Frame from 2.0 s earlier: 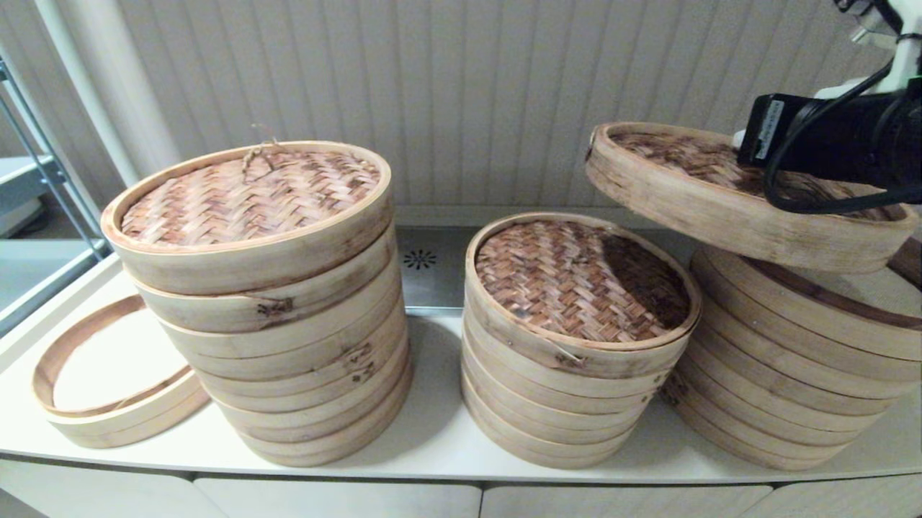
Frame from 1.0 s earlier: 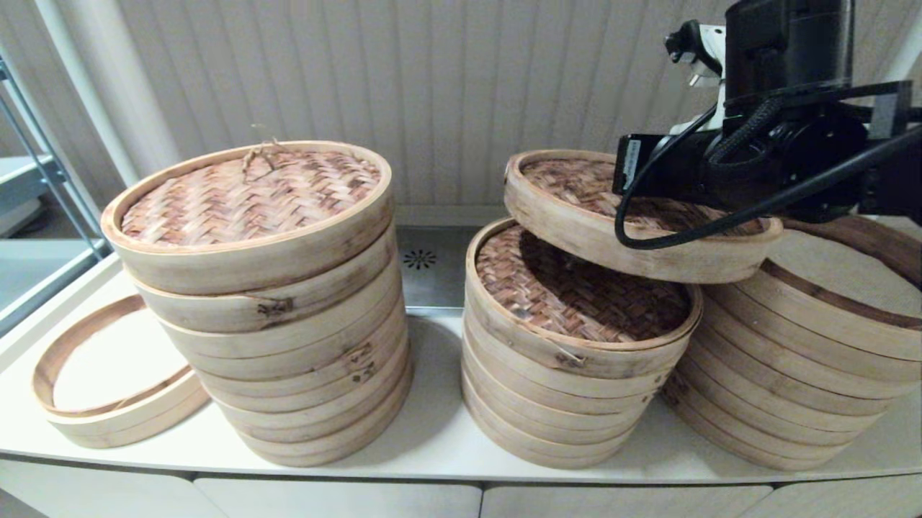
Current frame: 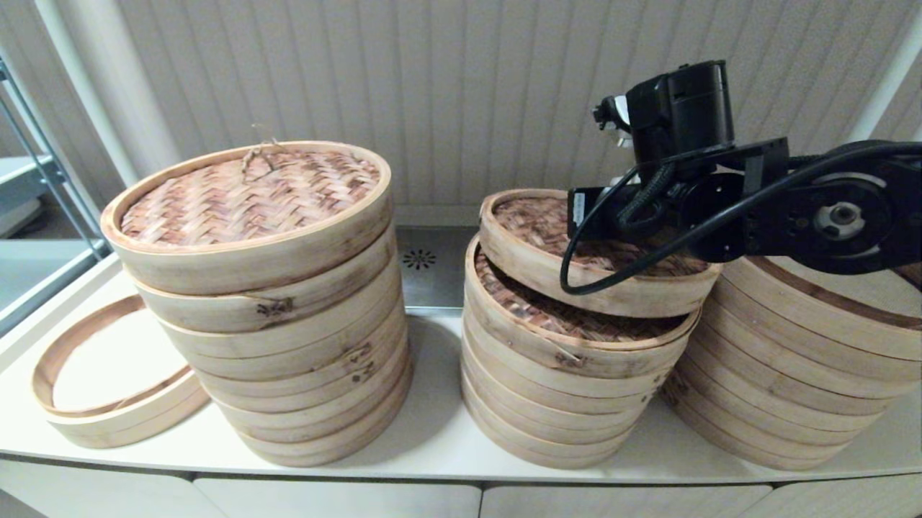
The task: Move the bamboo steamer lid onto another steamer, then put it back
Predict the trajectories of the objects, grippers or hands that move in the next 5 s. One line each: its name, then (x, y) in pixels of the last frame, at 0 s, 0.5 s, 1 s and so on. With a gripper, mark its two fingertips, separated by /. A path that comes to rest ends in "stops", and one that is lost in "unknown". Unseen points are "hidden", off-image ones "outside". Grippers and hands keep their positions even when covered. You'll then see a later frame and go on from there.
robot's right gripper: (588, 203)/(592, 203) (580, 201)/(584, 201) (576, 211)/(580, 210) (592, 206)/(596, 206) (593, 208)/(597, 208) (586, 214)/(591, 214) (583, 213)/(587, 213) (581, 213)/(589, 213) (572, 197)/(631, 189) (781, 108)/(858, 97) outside

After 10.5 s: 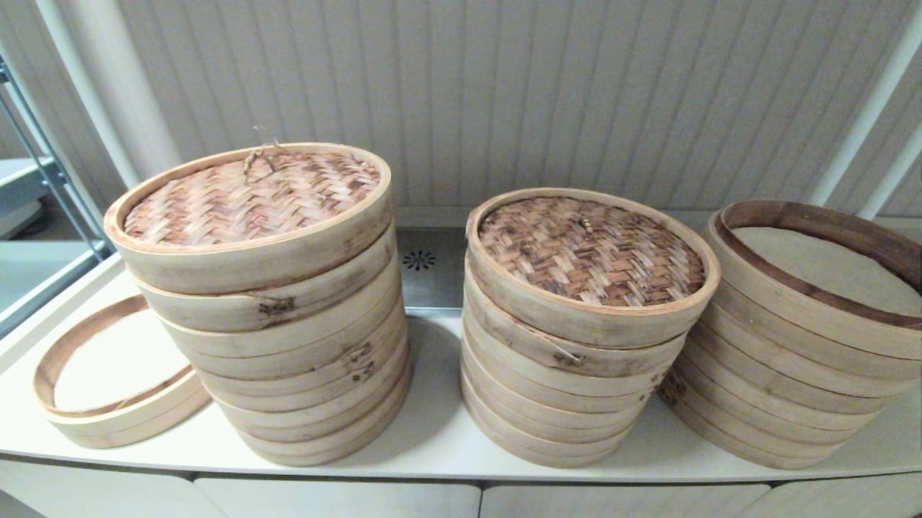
dark woven bamboo steamer lid: (594, 268) (594, 268) (594, 268) (594, 268) (594, 268) (594, 268) (594, 268) (614, 252) (657, 218) (732, 210) (810, 220)
robot's right gripper: outside outside (691, 217)/(695, 217) (569, 216)/(618, 208) (542, 227)/(609, 215) (559, 223)/(592, 219) (575, 226)/(579, 225) (583, 191)/(586, 191) (629, 154)/(633, 153) (744, 126)/(749, 126) (816, 153)/(821, 153)

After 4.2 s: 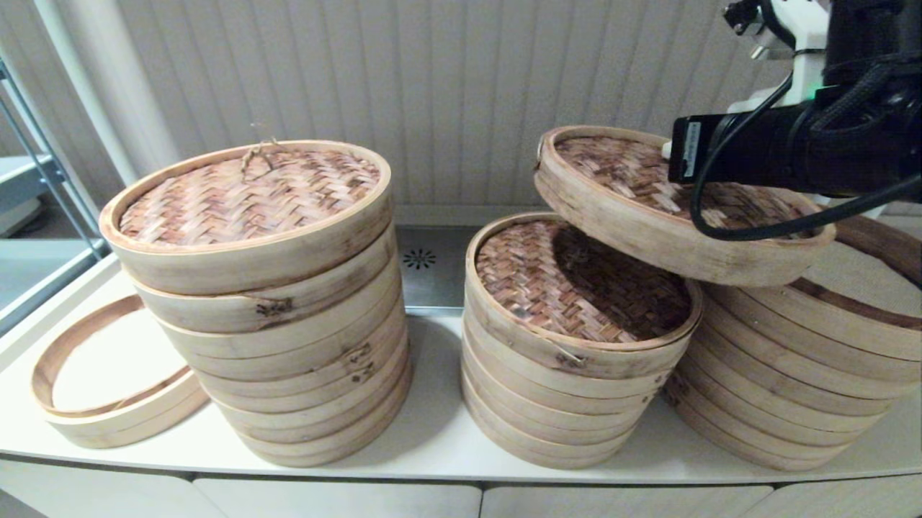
dark woven bamboo steamer lid: (684, 204) (763, 214) (832, 225) (833, 238) (838, 245) (844, 246) (847, 249) (849, 250) (846, 253) stops
robot's right gripper: (672, 140)/(676, 139) (777, 132)/(782, 132) (834, 168)/(839, 168) (843, 183)/(848, 184) (849, 193)/(854, 194) (861, 197)/(867, 197) (869, 198)/(874, 199) (875, 194)/(880, 195) (860, 203)/(865, 203) stops

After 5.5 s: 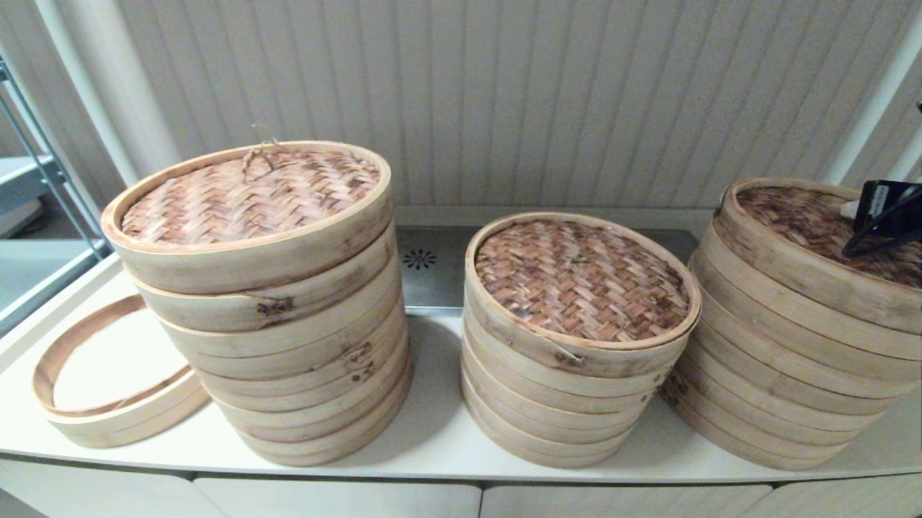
robot's right gripper: (848, 202)/(878, 205) (868, 168)/outside outside outside (917, 446)/(921, 445) outside outside stops

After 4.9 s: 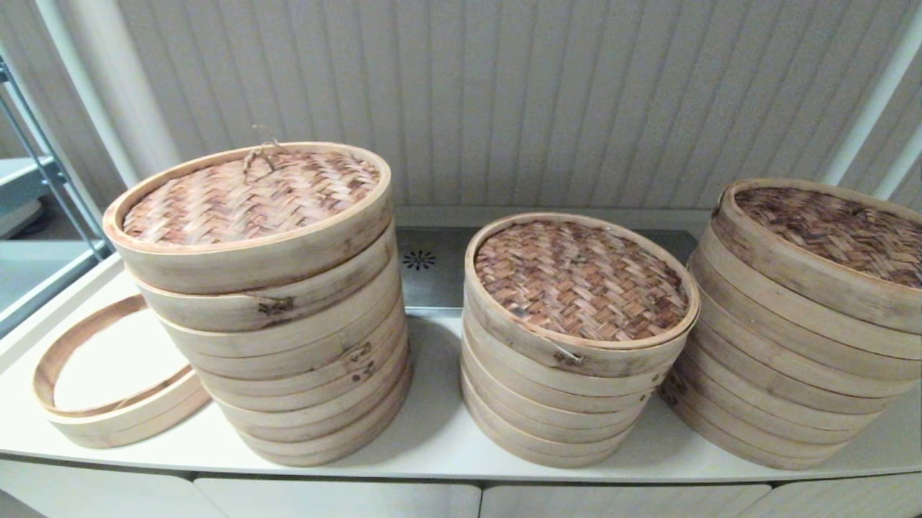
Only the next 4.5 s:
light woven bamboo steamer lid with loop handle: (249, 216) (249, 216) (249, 216) (249, 216) (249, 216) (249, 216) (247, 212) (227, 196) (145, 187) (43, 183)
robot's left gripper: outside (164, 139)/(187, 140) (225, 153)/(277, 157) (234, 156)/(298, 162) (246, 166)/(303, 172) (275, 174)/(276, 174) (265, 161)/(266, 161) (242, 139)/(243, 139) (155, 122)/(157, 122) (11, 121)/(12, 121)

